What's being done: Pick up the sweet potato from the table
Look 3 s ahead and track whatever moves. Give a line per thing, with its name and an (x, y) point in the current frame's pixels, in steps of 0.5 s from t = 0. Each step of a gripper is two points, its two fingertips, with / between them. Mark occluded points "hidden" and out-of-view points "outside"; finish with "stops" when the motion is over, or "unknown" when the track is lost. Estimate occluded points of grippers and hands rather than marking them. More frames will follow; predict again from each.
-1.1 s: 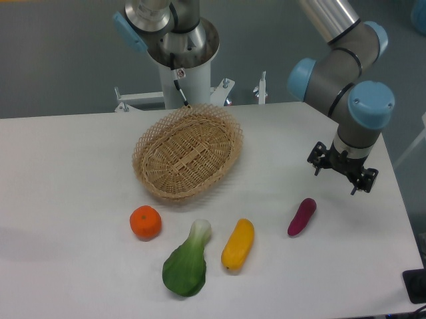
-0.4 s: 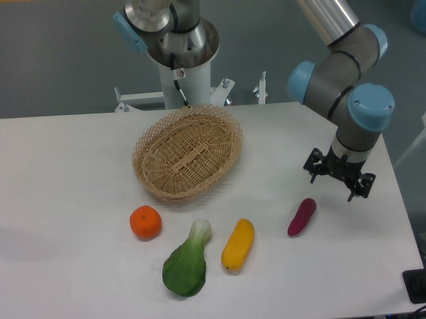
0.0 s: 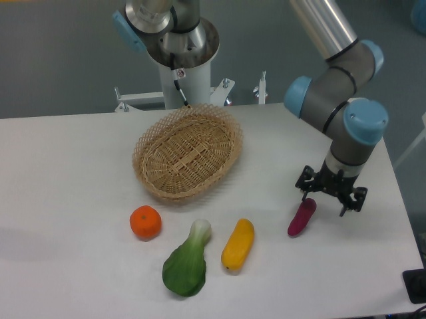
purple sweet potato: (302, 217) (302, 217) (302, 217) (307, 212) (331, 189) (343, 178) (355, 167)
gripper: (342, 212)/(307, 198) (323, 222)/(290, 206) (307, 221)/(294, 214) (311, 216)/(300, 210) (335, 193)/(322, 188) (356, 173)/(343, 168) (363, 170)/(350, 165)

